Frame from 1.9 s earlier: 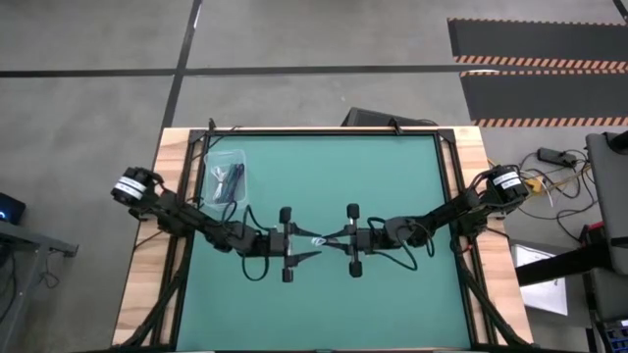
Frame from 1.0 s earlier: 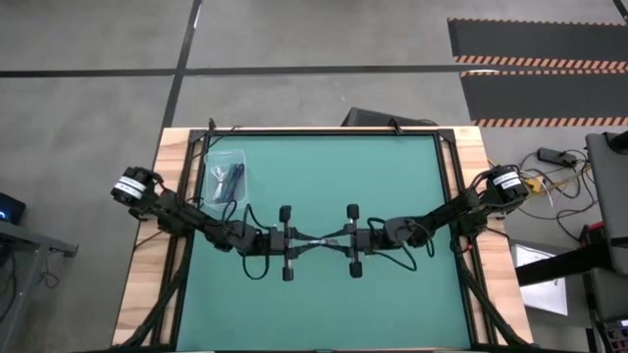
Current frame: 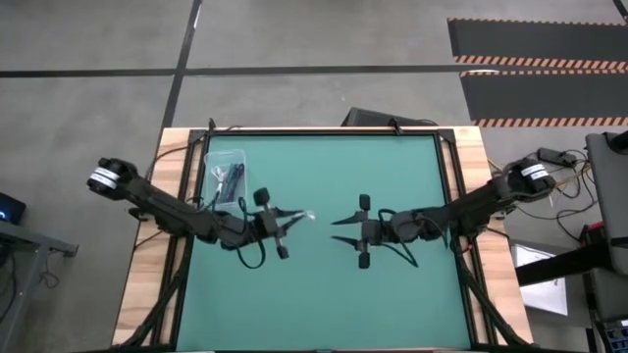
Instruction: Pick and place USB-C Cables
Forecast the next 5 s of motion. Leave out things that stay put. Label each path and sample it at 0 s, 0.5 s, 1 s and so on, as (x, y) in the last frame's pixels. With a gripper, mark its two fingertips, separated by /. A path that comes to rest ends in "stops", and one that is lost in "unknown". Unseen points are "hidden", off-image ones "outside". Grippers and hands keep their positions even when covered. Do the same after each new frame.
white coiled USB-C cable: (302, 216) (282, 203) (262, 190) (243, 184) (229, 192) (226, 191) (226, 188) (226, 187) (225, 187) (228, 187) (232, 187)
robot's left gripper: (305, 214)/(305, 215) (281, 188)/(282, 189) (267, 181)/(267, 182) (245, 166)/(246, 167) (234, 173)/(234, 174) (229, 165)/(230, 166) (238, 166)/(239, 167) stops
robot's right gripper: (330, 235)/(330, 224) (337, 233)/(337, 223) (344, 228)/(344, 220) (351, 221)/(351, 216) stops

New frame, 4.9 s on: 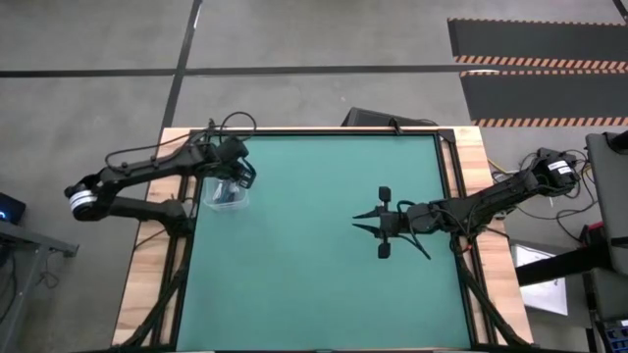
robot's left gripper: (238, 169)/(238, 169) (239, 170)/(240, 171) (238, 170)/(241, 171) (239, 170)/(242, 171) (239, 170)/(242, 171) (236, 168)/(245, 173) (238, 164)/(247, 169) (240, 164)/(249, 169) (258, 180)/(264, 189) (261, 195)/(264, 208) (259, 199)/(261, 207)

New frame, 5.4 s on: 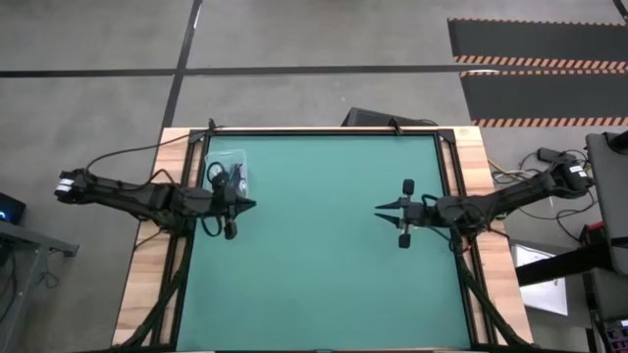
robot's right gripper: (374, 212)/(374, 208) (384, 209)/(384, 205) (393, 205)/(393, 201) (400, 202)/(400, 198) (409, 198)/(409, 194) (408, 191)/(409, 190) (405, 189)/(405, 188) stops

